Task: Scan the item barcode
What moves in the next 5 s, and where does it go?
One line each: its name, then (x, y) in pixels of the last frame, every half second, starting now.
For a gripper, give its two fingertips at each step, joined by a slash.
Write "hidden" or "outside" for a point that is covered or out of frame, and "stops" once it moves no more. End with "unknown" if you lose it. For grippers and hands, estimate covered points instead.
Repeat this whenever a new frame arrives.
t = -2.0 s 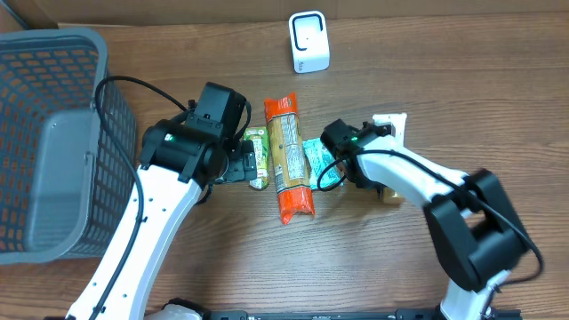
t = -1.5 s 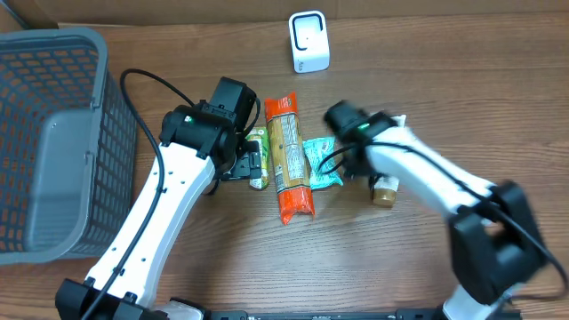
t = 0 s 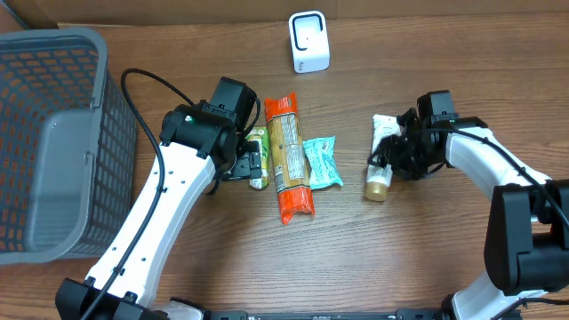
white tube with gold cap: (383, 156) (379, 158) (391, 160) (405, 171) (410, 199) (411, 204) (409, 191) (406, 174) (404, 172) (403, 174) (397, 176)
robot's right gripper: (370, 163)/(388, 170) (373, 128)/(406, 143) (363, 114)/(378, 114) (405, 146)/(418, 150) (405, 185)/(426, 191) (389, 161)/(418, 164) (378, 204)/(406, 208) (371, 166)/(396, 173) (385, 153)/(420, 153) (394, 172)/(422, 168) (386, 186)/(410, 191)

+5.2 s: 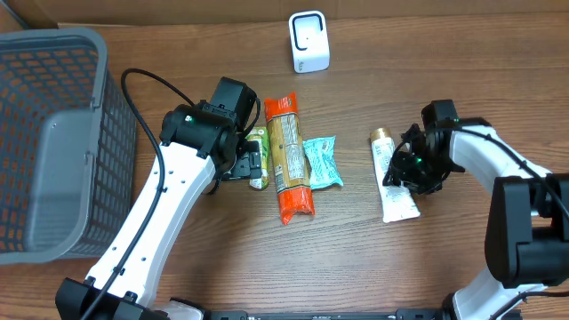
white tube with gold cap: (393, 177) (381, 164) (373, 147) (365, 108) (359, 66) (354, 23) (344, 22) (339, 32) (392, 49) (471, 69) (489, 131)
robot's right gripper: (385, 185)/(402, 189) (373, 186)/(374, 187) (369, 161)/(369, 161) (359, 142)/(360, 142) (347, 49)/(348, 48) (360, 29)/(361, 28) (349, 30)/(349, 29) (352, 37)/(352, 36) (355, 58)/(357, 57) (473, 97)/(475, 98) (473, 133)/(493, 161)

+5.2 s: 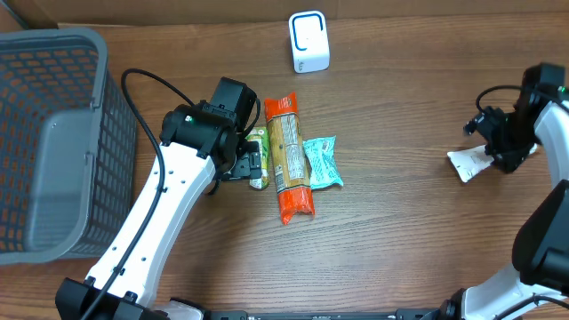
teal packet: (322, 163) (322, 163) (322, 163) (325, 161) (385, 159) (407, 161) (404, 164) (405, 168) (406, 170) stops
robot's right gripper: (464, 135)/(491, 161) (354, 125)/(387, 127) (328, 172)/(349, 170) (336, 173)/(337, 173) (407, 163)/(407, 163) (426, 176)/(426, 176) (346, 198)/(374, 184) (392, 150)/(395, 150) (403, 157)/(403, 157) (410, 161)/(410, 161) (419, 155)/(419, 155)

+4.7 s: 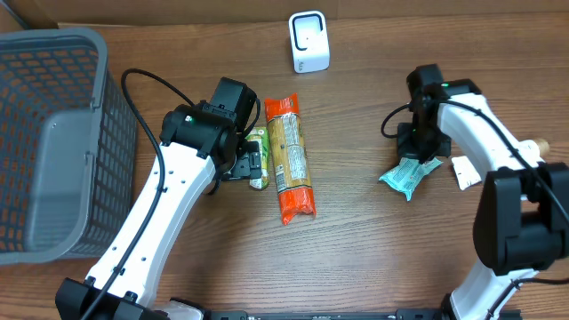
teal packet: (410, 172) (404, 174) (397, 176) (393, 177) (393, 177) (388, 175) (382, 172) (397, 173) (413, 165) hidden (395, 170)
robot's right gripper: (415, 157)/(415, 157) (418, 160)/(418, 160) (406, 165)/(437, 162) (394, 155)/(426, 160) (394, 167)/(424, 182) (387, 182)/(403, 191) (383, 180)/(384, 180) (417, 165)/(418, 166) (430, 166)/(430, 166) (387, 182)/(411, 169) (360, 172)/(393, 163)

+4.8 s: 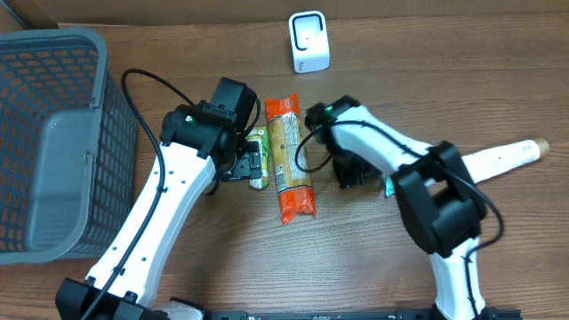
teal packet: (395, 171) (395, 169) (395, 168) (398, 167) (398, 165) (371, 148) (363, 118) (367, 75) (354, 63) (339, 41) (333, 30)
robot's right gripper: (360, 183)/(390, 173) (390, 158)/(424, 154) (384, 169)/(409, 166) (387, 174)/(407, 169) (399, 173)/(401, 173) (359, 163)/(360, 163) (364, 130)/(364, 129) (369, 86)/(369, 85) (357, 71)/(357, 70) (337, 56)/(338, 56) (336, 34)/(337, 33)

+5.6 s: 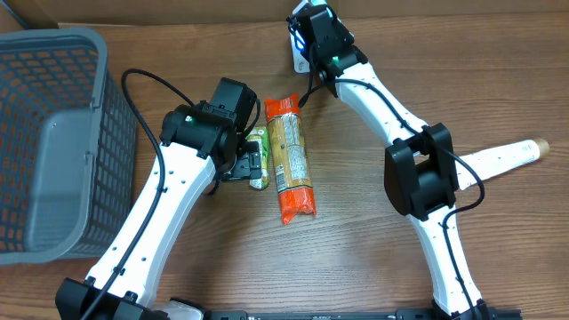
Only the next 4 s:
teal packet: (327, 18) (333, 27) (333, 28) (373, 9) (468, 108) (469, 117) (471, 125) (472, 130) (472, 130)
robot's right gripper: (331, 35)/(332, 34) (334, 43)/(335, 42) (332, 44)/(333, 43) (388, 51)/(389, 51) (468, 107)/(469, 108) (470, 125)/(478, 149) (435, 100)/(466, 130) (311, 130)/(346, 131) (288, 161)/(313, 160)

